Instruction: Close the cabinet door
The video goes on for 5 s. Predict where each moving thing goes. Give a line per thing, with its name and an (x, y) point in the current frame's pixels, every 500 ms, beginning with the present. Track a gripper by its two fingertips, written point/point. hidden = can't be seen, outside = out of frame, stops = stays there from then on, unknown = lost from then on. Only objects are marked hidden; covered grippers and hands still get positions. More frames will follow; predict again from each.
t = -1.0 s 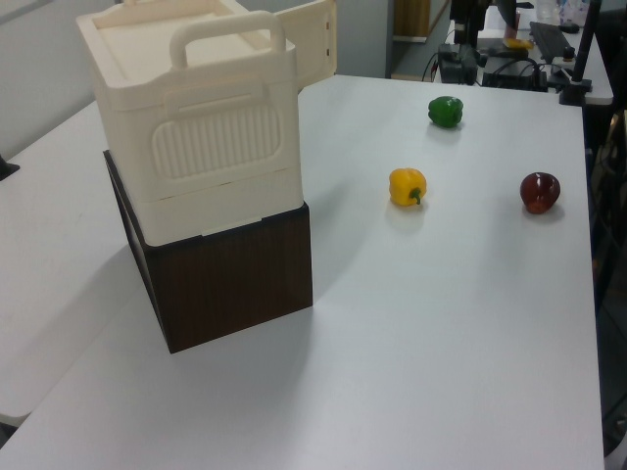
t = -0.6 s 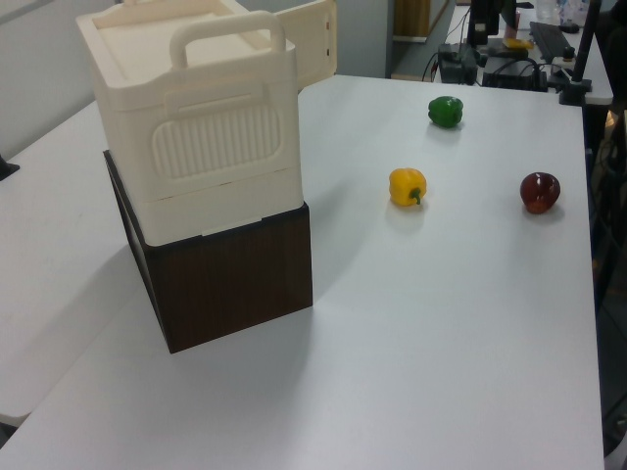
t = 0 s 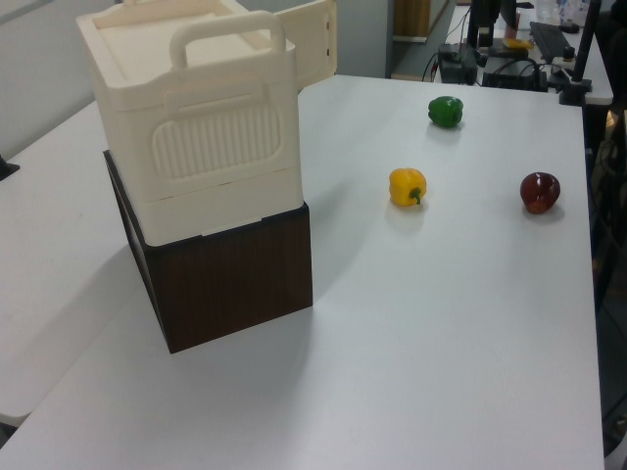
cream cabinet door: (285, 52) (285, 52) (285, 52) (285, 52) (285, 52) (286, 52) (294, 57) (303, 70) (296, 79) (283, 88) (266, 95)
gripper: (488, 46)/(486, 47) (448, 36)/(447, 36) outside outside outside (325, 10)/(325, 10) (345, 27)/(344, 27) (354, 56)/(352, 56) (340, 74)/(338, 73) (314, 89)/(312, 88) (287, 97)/(285, 96)

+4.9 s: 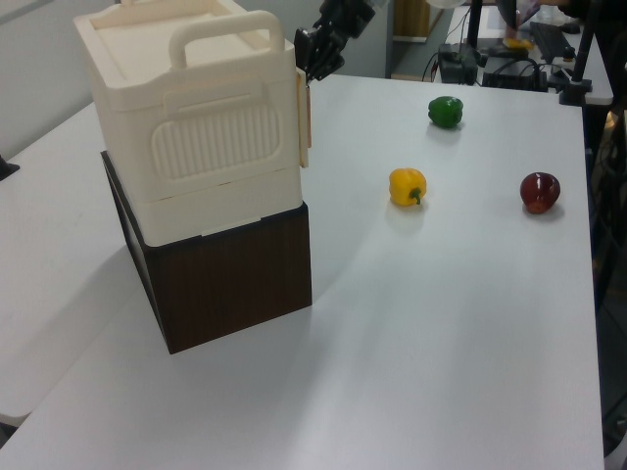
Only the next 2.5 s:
gripper: (290, 95)/(289, 94) (270, 99)/(268, 98) (272, 101)/(270, 101) (340, 111)/(338, 111) (410, 84)/(405, 87) (442, 56)/(425, 68)

